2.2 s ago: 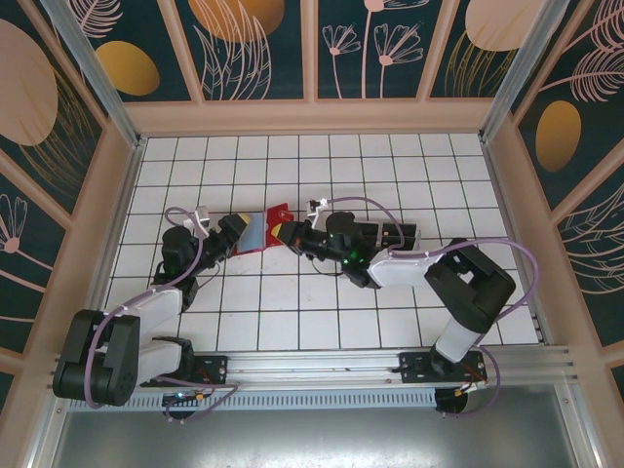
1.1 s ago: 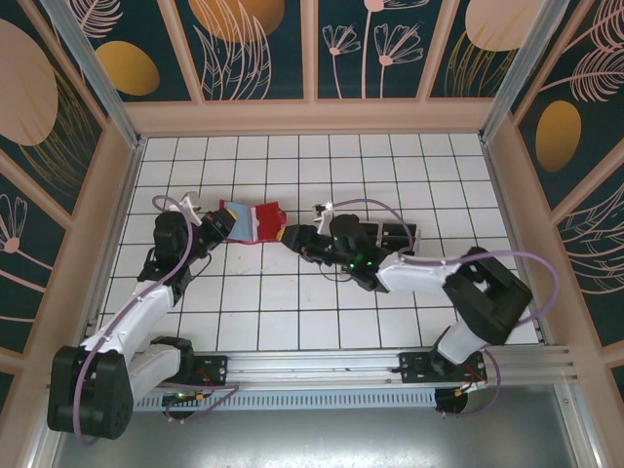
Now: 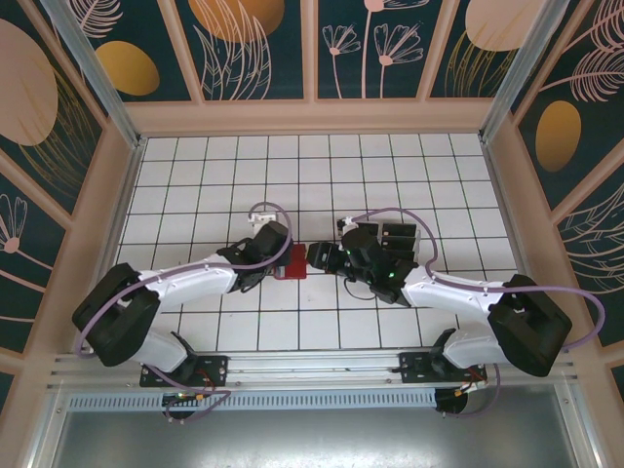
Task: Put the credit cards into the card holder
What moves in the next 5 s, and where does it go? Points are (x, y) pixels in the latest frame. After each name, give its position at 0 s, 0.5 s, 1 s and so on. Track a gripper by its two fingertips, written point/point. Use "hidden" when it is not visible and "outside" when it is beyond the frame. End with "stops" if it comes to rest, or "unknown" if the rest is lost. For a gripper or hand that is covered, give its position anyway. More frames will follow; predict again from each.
red card holder: (291, 261) (288, 261) (285, 260) (280, 260) stops
robot's left gripper: (272, 243)/(282, 243) (274, 243)/(295, 240) (246, 250)/(267, 245) (233, 260)/(257, 252) (229, 262)/(256, 257) stops
robot's right gripper: (309, 251)/(321, 254) (321, 254)/(333, 257) (299, 258)/(310, 260) (285, 253)/(297, 255) (287, 252)/(299, 254) (285, 253)/(296, 255) (276, 251)/(288, 253) (280, 250)/(293, 251) (285, 250)/(299, 251) (283, 251)/(297, 252) (274, 249)/(286, 251)

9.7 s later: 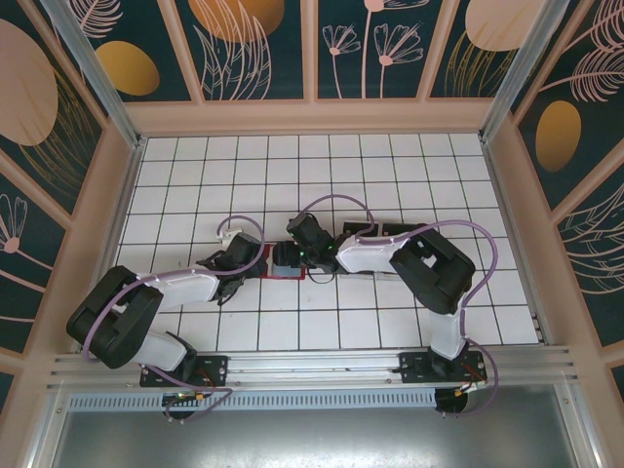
red card holder: (276, 261) (276, 261) (276, 261) (275, 261) (274, 261) (274, 260) (274, 259) (274, 259) (272, 260) (268, 262) (264, 266)
robot's left gripper: (233, 262)/(257, 257) (233, 262)/(258, 257) (237, 258)/(262, 253) (246, 264)/(269, 262) (251, 266)/(273, 265) (251, 263)/(272, 262) (250, 262)/(270, 260) (250, 262)/(270, 260) (236, 262)/(261, 257) (217, 257)/(249, 246) (214, 259)/(246, 247)
robot's right gripper: (278, 255)/(293, 255) (277, 250)/(290, 254) (278, 250)/(290, 254) (279, 249)/(290, 255) (278, 249)/(288, 256) (278, 249)/(288, 256) (283, 251)/(295, 256) (279, 247)/(291, 253) (270, 244)/(282, 249) (254, 243)/(267, 247) (250, 253)/(263, 255)

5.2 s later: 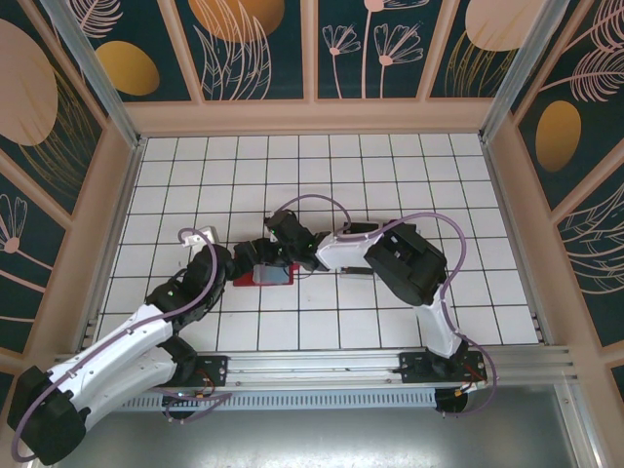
red card holder: (263, 268) (265, 276) (265, 276) (269, 275) (276, 273) stops
clear stand with black cards: (380, 251) (380, 251) (380, 251) (380, 251) (380, 251) (380, 251) (380, 251) (381, 245) (382, 233) stops
black credit card: (358, 267) (358, 267) (358, 267) (358, 267) (358, 267) hidden hidden hidden hidden hidden (360, 238)
robot's left gripper: (214, 257)/(245, 246) (215, 252)/(247, 240) (213, 243)/(245, 231) (216, 245)/(248, 233) (223, 246)/(255, 236) (227, 244)/(259, 234) (224, 236)/(257, 226) stops
robot's right gripper: (249, 256)/(262, 257) (249, 266)/(264, 266) (242, 265)/(258, 265) (245, 268)/(260, 268) (256, 258)/(272, 259) (304, 224)/(321, 221) (324, 288)/(340, 286) (328, 271)/(344, 270) (329, 239)/(345, 239) (326, 214)/(342, 212) (348, 228)/(360, 224)

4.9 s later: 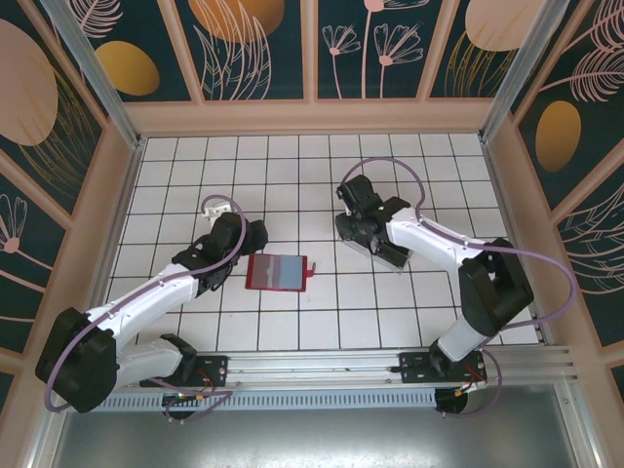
black credit card: (360, 238) (360, 238) (360, 238) (360, 238) (359, 238) (358, 237) (357, 236) (335, 239) (307, 243) (285, 255) (283, 262)
robot's right gripper: (344, 226)/(357, 222) (354, 232)/(366, 227) (354, 236)/(366, 230) (356, 236)/(363, 233) (356, 236)/(362, 233) (357, 235)/(361, 233) (357, 235)/(357, 234) (349, 223)/(349, 223) (310, 231)/(310, 231) (283, 253)/(283, 253) (287, 268)/(287, 268)

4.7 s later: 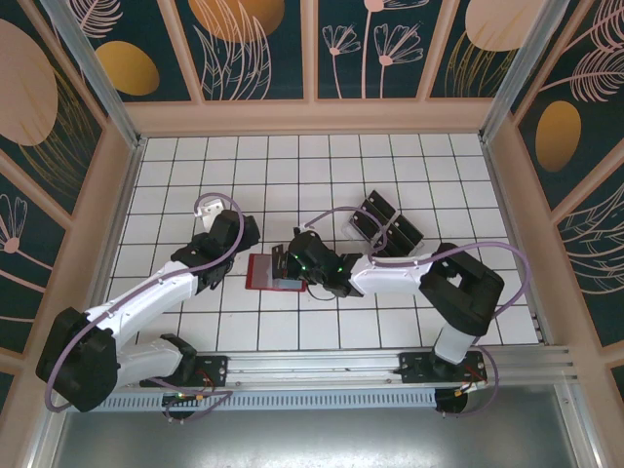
red card holder: (277, 272) (285, 268) (292, 265) (294, 264) (294, 264) (292, 264) stops
black credit card: (278, 261) (286, 263) (293, 258) (299, 250) (303, 252) (300, 253) (296, 254) (294, 258) (292, 259) (290, 260) (290, 255)
robot's left gripper: (212, 234)/(245, 222) (216, 238)/(250, 229) (232, 243)/(266, 240) (235, 249)/(268, 250) (242, 255)/(275, 258) (235, 257)/(268, 260) (232, 256)/(266, 258) stops
robot's right gripper: (283, 261)/(283, 261) (292, 268)/(292, 268) (301, 258)/(301, 258) (311, 251)/(311, 251) (311, 251)/(311, 251) (308, 253)/(308, 253) (304, 254)/(304, 254) (302, 258)/(302, 258) stops

